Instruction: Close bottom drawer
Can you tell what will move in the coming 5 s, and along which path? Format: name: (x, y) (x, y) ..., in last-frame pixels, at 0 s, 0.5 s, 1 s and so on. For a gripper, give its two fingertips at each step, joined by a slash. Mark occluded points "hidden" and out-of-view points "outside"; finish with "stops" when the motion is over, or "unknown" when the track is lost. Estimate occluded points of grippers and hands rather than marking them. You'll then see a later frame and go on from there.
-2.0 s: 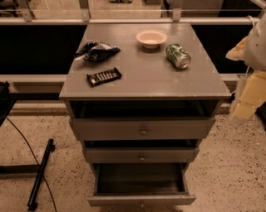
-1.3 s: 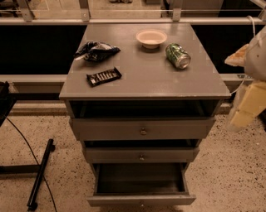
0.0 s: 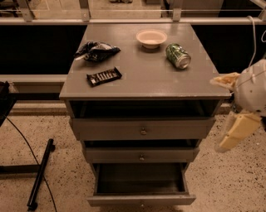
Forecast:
robot gripper with cream fingers: (210, 82)/(217, 150) (197, 101)/(200, 164) (188, 119)/(192, 177) (181, 121)/(184, 179) (168, 132)/(170, 188) (160, 145)/(161, 197) (158, 147)/(157, 197) (160, 154)/(158, 200) (166, 167)/(162, 210) (168, 173)/(163, 210) (167, 176)/(163, 210)

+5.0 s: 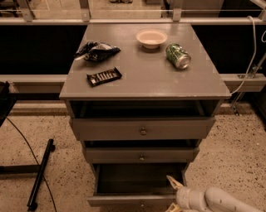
gray drawer with small knob: (141, 185) (141, 185) (141, 185) (141, 185) (141, 185) (141, 183) (140, 178) (140, 171) stops
robot gripper with cream fingers: (167, 176)/(163, 210) (164, 185)/(162, 210) (161, 194)/(161, 210) (160, 197)/(160, 208) (159, 201)/(159, 207) (157, 200)/(157, 202) (155, 192)/(155, 194) (151, 181)/(151, 183) (150, 178)/(150, 180) (151, 179)/(151, 181) (154, 183)/(154, 185)

